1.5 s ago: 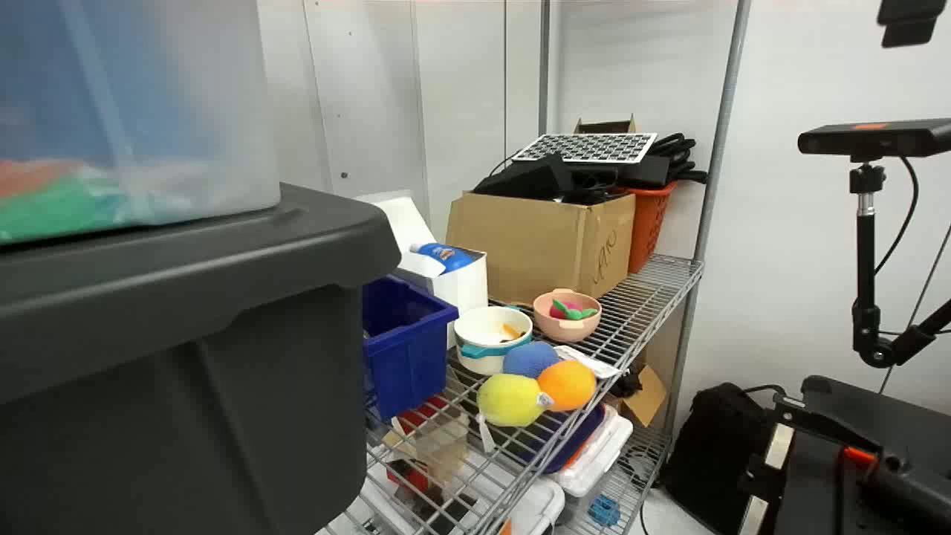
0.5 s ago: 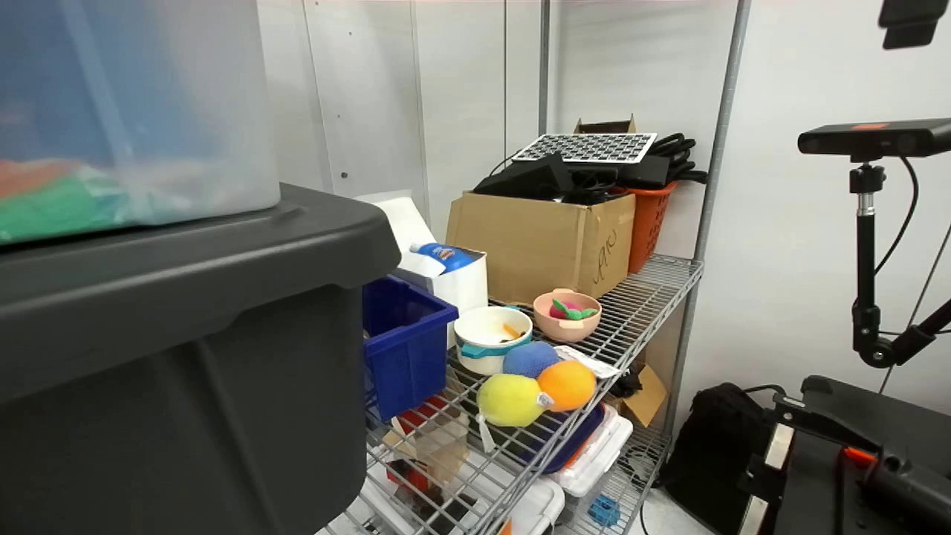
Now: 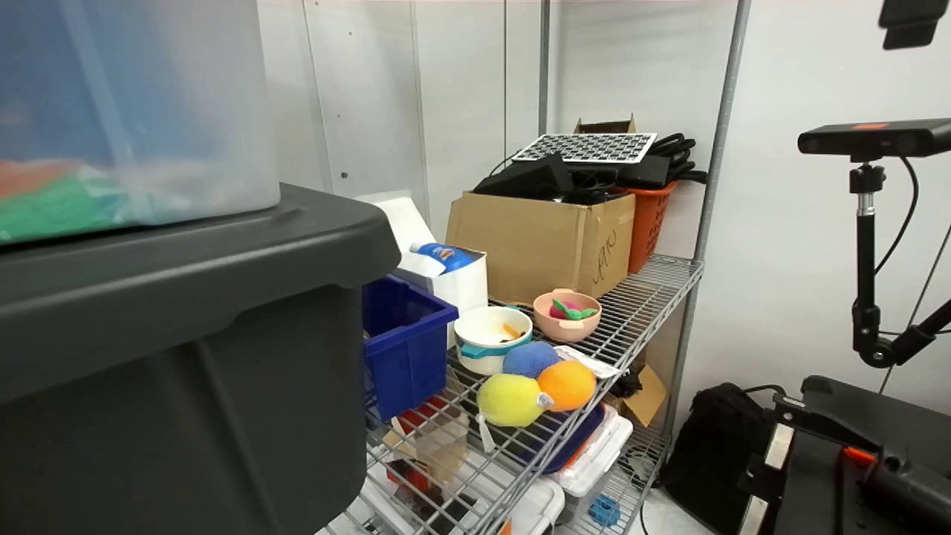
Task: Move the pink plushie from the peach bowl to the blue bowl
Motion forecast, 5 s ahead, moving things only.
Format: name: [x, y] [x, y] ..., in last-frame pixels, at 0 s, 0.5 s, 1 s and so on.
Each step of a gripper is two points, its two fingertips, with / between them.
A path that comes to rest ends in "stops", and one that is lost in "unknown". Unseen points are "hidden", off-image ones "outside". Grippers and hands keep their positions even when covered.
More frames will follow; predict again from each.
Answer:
gripper: [909, 45]/[910, 25] [909, 45]/[910, 25] [860, 54]/[833, 40] [738, 83]/[684, 77] [666, 139]/[611, 142] [596, 152]/[541, 157] [534, 165]/[480, 169] [506, 178]/[455, 183] [492, 200]/[443, 206] [490, 219]/[442, 227] [493, 232]/[447, 242]

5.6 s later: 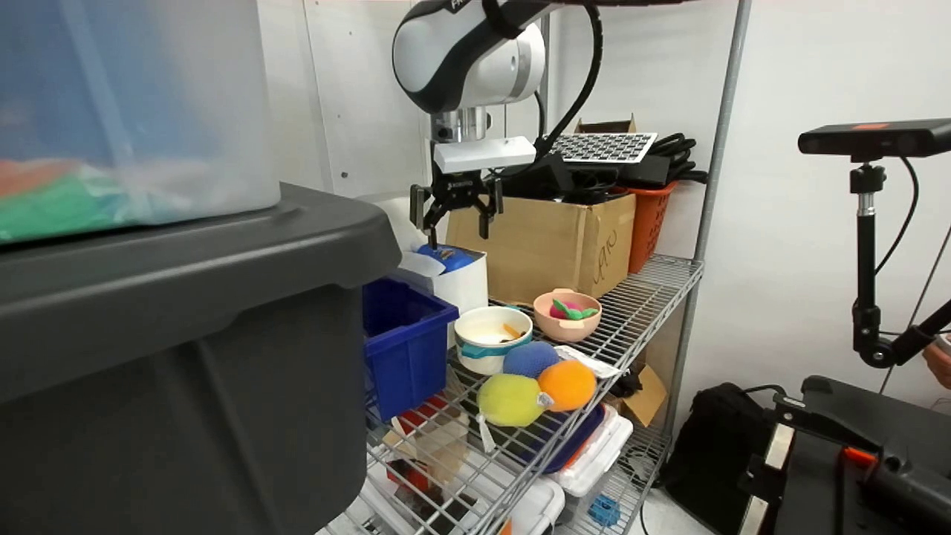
gripper: [483, 236]/[437, 246] [484, 239]/[438, 250] [491, 249]/[447, 260] [482, 259]/[462, 264] [475, 259]/[475, 259] [470, 240]/[470, 241] [483, 232]/[469, 235] [496, 235]/[457, 244] [500, 245]/[454, 256] [497, 258]/[468, 266] [483, 263]/[480, 264]

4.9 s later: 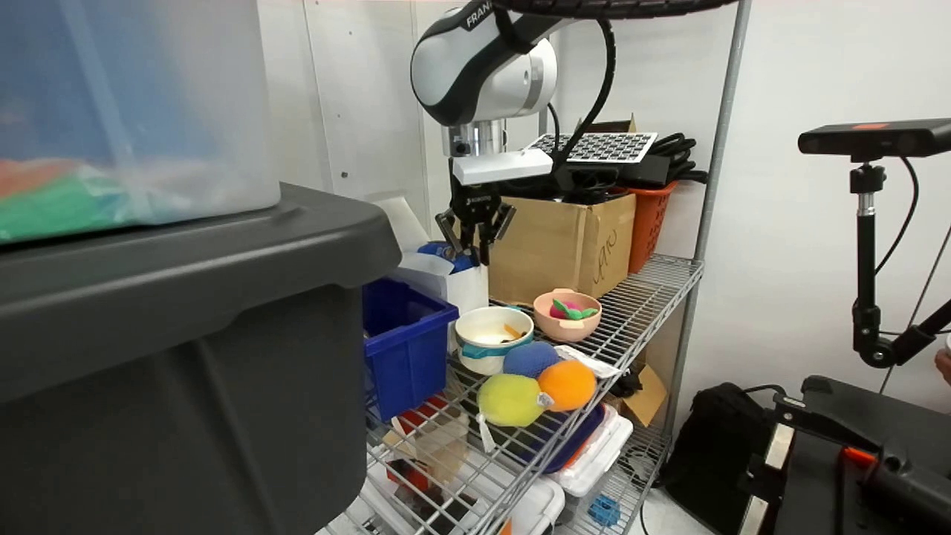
gripper: [486, 263]/[476, 265] [483, 263]/[483, 263] [496, 258]/[478, 263] [511, 254]/[469, 264] [523, 246]/[478, 256] [553, 234]/[509, 245] [608, 223]/[568, 239] [620, 243]/[581, 261] [614, 246]/[575, 263] [604, 246]/[564, 262] [583, 258]/[545, 273]

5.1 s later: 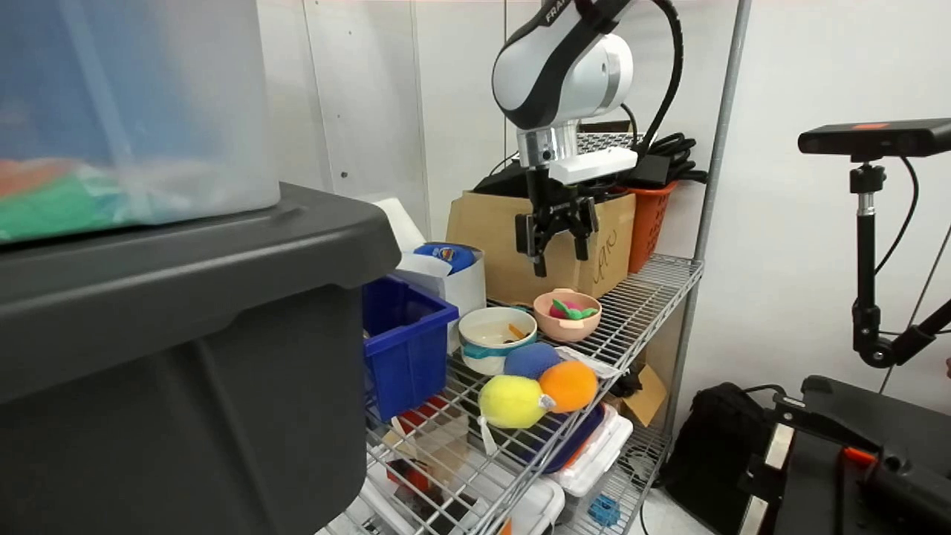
gripper: [582, 260]/[544, 275] [591, 270]/[554, 286] [591, 280]/[555, 296] [585, 280]/[549, 296] [585, 282]/[550, 298] [586, 283]/[551, 300] [580, 286]/[546, 303] [574, 291]/[540, 307] [579, 288]/[545, 304] [589, 290]/[556, 306] [595, 307]/[562, 325]

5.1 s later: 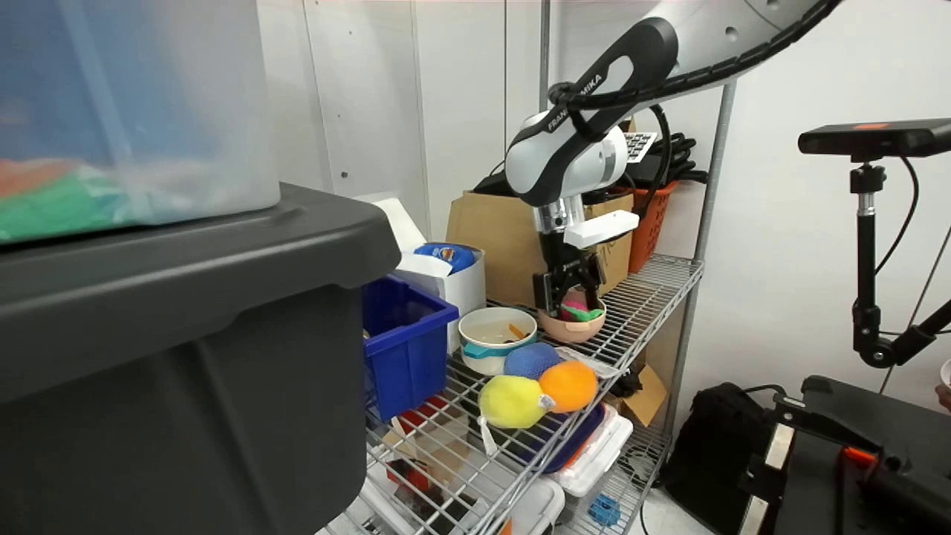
pink plushie with green leaves: [575, 309] [574, 309] [572, 309] [566, 295] [556, 275] [547, 255] [543, 236] [532, 230] [509, 226] [467, 240] [430, 254]
gripper: [594, 310]/[561, 328] [590, 310]/[559, 327] [579, 315]/[565, 322] [566, 310]/[561, 313] [556, 288]/[551, 290] [550, 260]/[546, 262] [547, 241]/[542, 243] [537, 236]/[532, 238] [513, 234]/[508, 236] [463, 248]/[455, 250] [433, 260]/[425, 263]

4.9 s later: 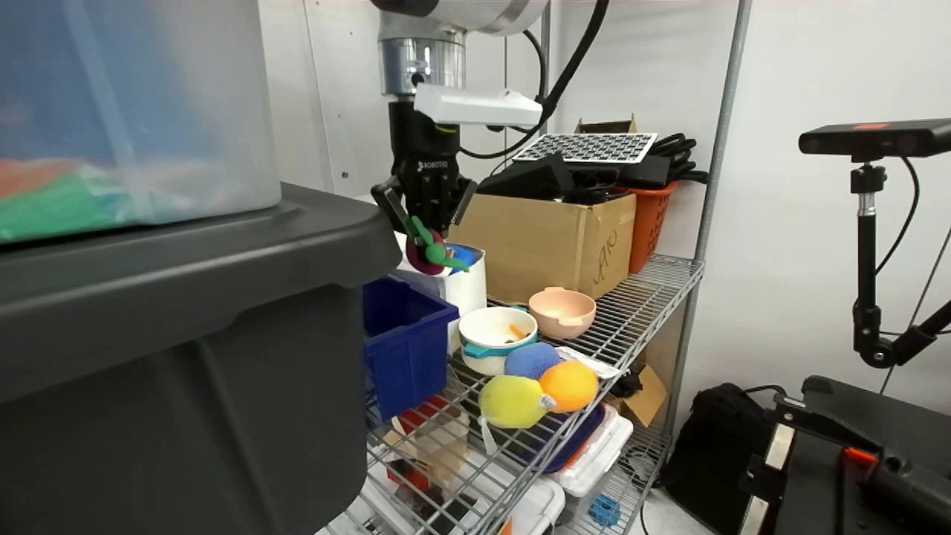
pink plushie with green leaves: [431, 253] [425, 266] [423, 282] hidden hidden hidden hidden hidden hidden hidden hidden
gripper: [435, 259]/[427, 261] [431, 269]/[418, 273] [444, 246]/[401, 256] [457, 220]/[403, 230] [507, 199]/[454, 208] [586, 185]/[538, 195] [674, 118]/[637, 116] [759, 61]/[742, 42] stops

